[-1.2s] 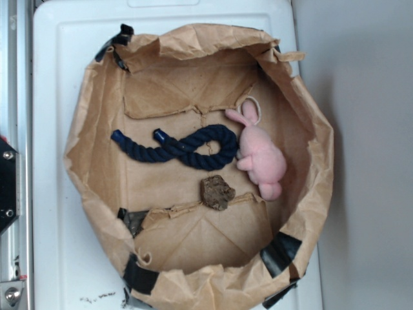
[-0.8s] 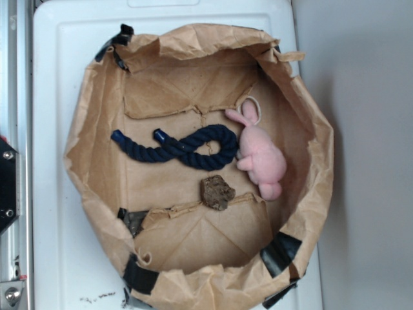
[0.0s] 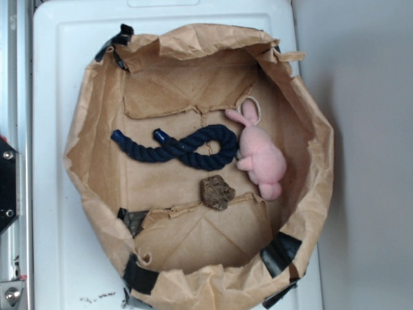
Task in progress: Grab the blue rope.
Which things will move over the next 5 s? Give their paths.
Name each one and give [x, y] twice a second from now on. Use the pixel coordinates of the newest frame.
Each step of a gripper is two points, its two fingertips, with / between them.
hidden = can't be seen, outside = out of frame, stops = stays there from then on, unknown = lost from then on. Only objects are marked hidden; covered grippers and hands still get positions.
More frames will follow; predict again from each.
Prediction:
black robot gripper: outside outside [100, 97]/[76, 210] [109, 97]/[75, 213] [132, 95]/[91, 208] [172, 98]/[146, 191] [187, 107]/[168, 186] [183, 113]/[166, 187] [171, 116]/[155, 192] [144, 128]/[131, 195] [156, 140]/[150, 175]

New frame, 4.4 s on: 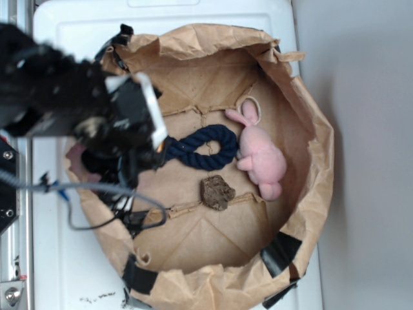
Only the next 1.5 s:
blue rope: [181, 147] [184, 150] [187, 152] [190, 151]
black robot gripper: [142, 126]/[128, 199] [154, 138]/[146, 179] [161, 144]/[157, 166] [161, 141]/[159, 163]

